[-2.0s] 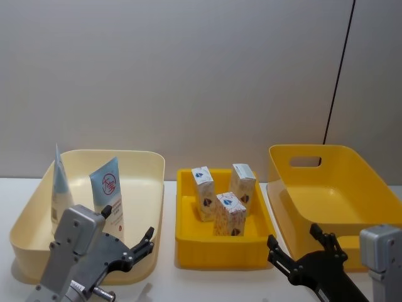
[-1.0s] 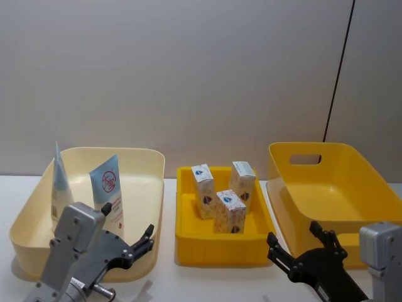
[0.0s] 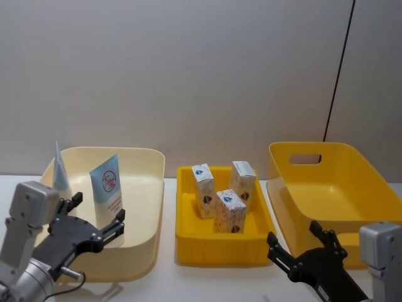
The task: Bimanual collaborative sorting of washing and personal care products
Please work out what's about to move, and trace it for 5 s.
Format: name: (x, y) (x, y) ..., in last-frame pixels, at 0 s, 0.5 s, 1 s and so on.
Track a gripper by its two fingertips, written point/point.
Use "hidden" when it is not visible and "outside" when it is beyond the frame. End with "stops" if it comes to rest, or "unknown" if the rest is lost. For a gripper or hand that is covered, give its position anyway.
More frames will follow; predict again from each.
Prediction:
blue and white cleanser tube: (109, 203) (109, 203) (109, 203) (109, 203) (109, 203) (109, 203) (108, 203) (106, 196) (112, 177) (140, 173) (180, 182)
robot's left gripper: (81, 196)/(121, 213) (88, 192)/(125, 207) (84, 187)/(120, 201) (89, 183)/(123, 197) (94, 180)/(127, 193) (97, 180)/(124, 189) (104, 183)/(115, 186) (101, 175)/(109, 178) (106, 154)/(114, 158) (137, 149)/(144, 153) (181, 159)/(187, 163)

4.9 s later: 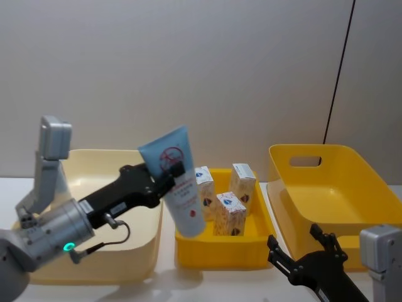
blue and white cleanser tube: (177, 181) (195, 187) (198, 187) (201, 187) (201, 187) (202, 187) (201, 189) (200, 190) (217, 186) (263, 167) (314, 149)
robot's left gripper: (176, 157)/(182, 162) (194, 164)/(200, 169) (199, 166)/(206, 171) (201, 167)/(207, 172) (202, 167)/(208, 172) (202, 167)/(208, 172) (202, 167)/(208, 172) (201, 165)/(210, 173) (195, 160)/(218, 178) stops
robot's right gripper: (270, 238)/(312, 225) (269, 238)/(310, 226) (249, 238)/(288, 222) (223, 234)/(262, 213) (199, 227)/(238, 202) (183, 221)/(222, 195) (182, 215)/(214, 194) (184, 212)/(209, 195) (198, 207)/(221, 194) (246, 184)/(266, 174) (306, 151)/(327, 144)

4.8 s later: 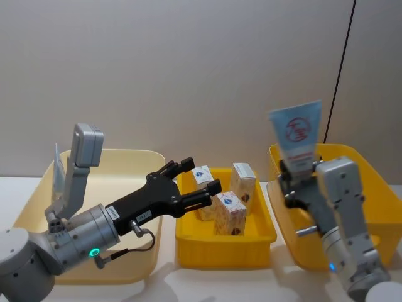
blue and white cleanser tube: (298, 150) (339, 146) (364, 150) (357, 166) (351, 196) (349, 211) (348, 210) (346, 210) (347, 210) (350, 210) (351, 209)
robot's left gripper: (193, 159)/(219, 180) (193, 159)/(219, 180) (193, 159)/(219, 180) (193, 159)/(219, 180) (193, 159)/(219, 180) (193, 159)/(219, 180) (193, 159)/(219, 180) (193, 159)/(219, 180) (193, 159)/(219, 180) (193, 160)/(219, 181) (179, 174)/(209, 196)
robot's right gripper: (283, 162)/(303, 155) (339, 143)/(361, 138) (350, 159)/(371, 155) (341, 175)/(362, 171) (328, 183)/(368, 176) (326, 184)/(369, 177) (326, 183)/(369, 175) (323, 173)/(367, 164) (324, 166)/(369, 156) (324, 155)/(370, 146) (311, 174)/(356, 164)

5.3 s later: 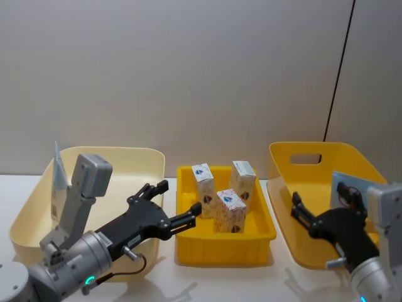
small white carton with red pattern: (230, 218) (230, 218) (230, 218) (230, 218) (230, 218) (230, 218) (230, 218) (230, 218) (228, 218) (229, 213) (243, 189)
robot's left gripper: (167, 184)/(199, 205) (145, 196)/(181, 217) (122, 203)/(161, 225) (109, 206)/(150, 227) stops
robot's right gripper: (296, 197)/(339, 186) (273, 233)/(315, 221) (270, 238)/(312, 225) (267, 233)/(309, 221) (250, 218)/(290, 205) (232, 205)/(269, 192) (218, 204)/(254, 192) (209, 208)/(244, 195) (210, 207)/(235, 199) (217, 202)/(231, 197) (229, 174)/(244, 169)

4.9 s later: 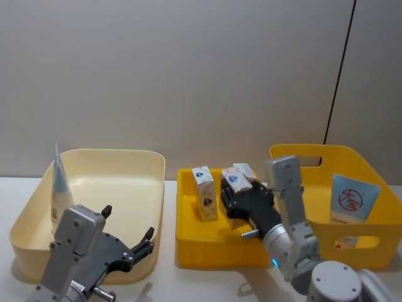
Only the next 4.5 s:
small white carton with red pattern: (236, 197) (271, 155) (324, 142) (376, 130) (393, 144) (388, 164) (381, 176) hidden hidden hidden
robot's right gripper: (225, 181)/(240, 176) (262, 137)/(279, 133) (326, 109)/(345, 107) (378, 107)/(399, 106) (395, 123)/outside (386, 148)/outside (369, 162)/(391, 162) (354, 166)/(395, 167) (350, 162)/(396, 163) (355, 138)/outside

